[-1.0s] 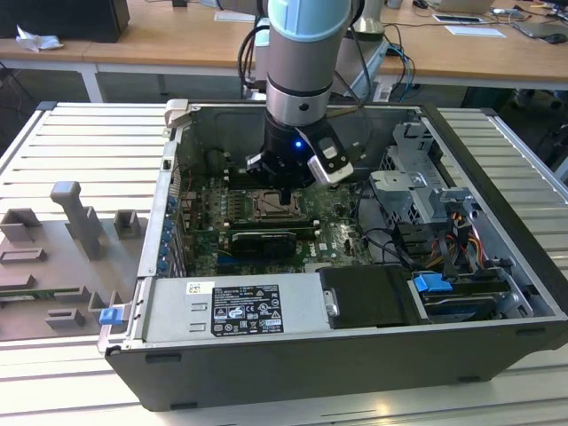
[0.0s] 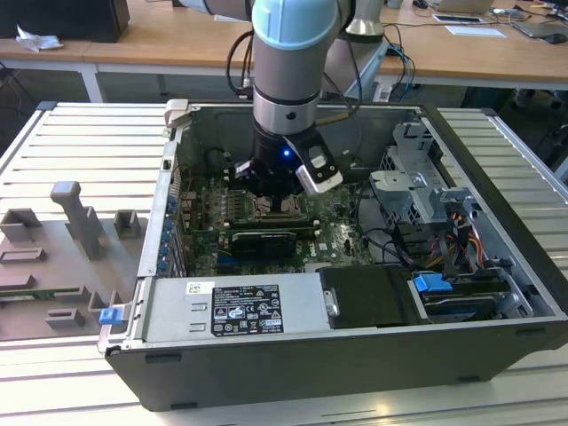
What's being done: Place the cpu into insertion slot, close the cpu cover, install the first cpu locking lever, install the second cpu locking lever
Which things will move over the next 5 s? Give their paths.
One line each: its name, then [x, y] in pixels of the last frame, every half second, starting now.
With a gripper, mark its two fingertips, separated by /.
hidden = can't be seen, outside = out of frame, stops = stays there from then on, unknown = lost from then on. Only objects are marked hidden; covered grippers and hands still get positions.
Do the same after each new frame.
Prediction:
metal CPU locking lever: [283, 210] [281, 212] [280, 212] [278, 213] [277, 214] [276, 215] [275, 216] stops
gripper: [275, 210]/[275, 210] [271, 213]/[271, 213] [269, 216]/[269, 216] [267, 216]/[267, 216] [262, 216]/[262, 216] [260, 217]/[260, 217] [258, 219]/[258, 219] [257, 219]/[256, 219] [256, 220]/[255, 220] stops

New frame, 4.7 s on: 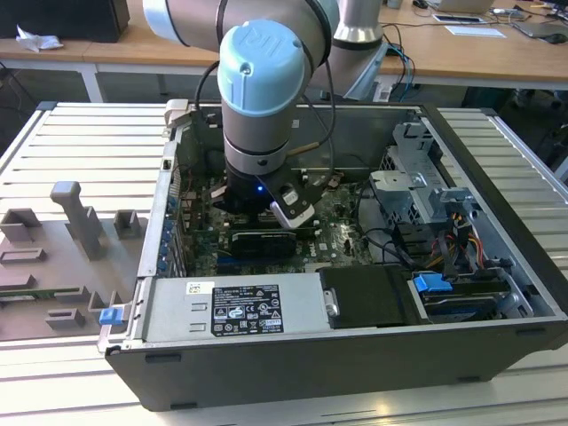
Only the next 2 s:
gripper: [253, 221]/[253, 221] [252, 221]/[251, 221] [251, 217]/[251, 217] [251, 211]/[251, 211] [251, 205]/[251, 205]

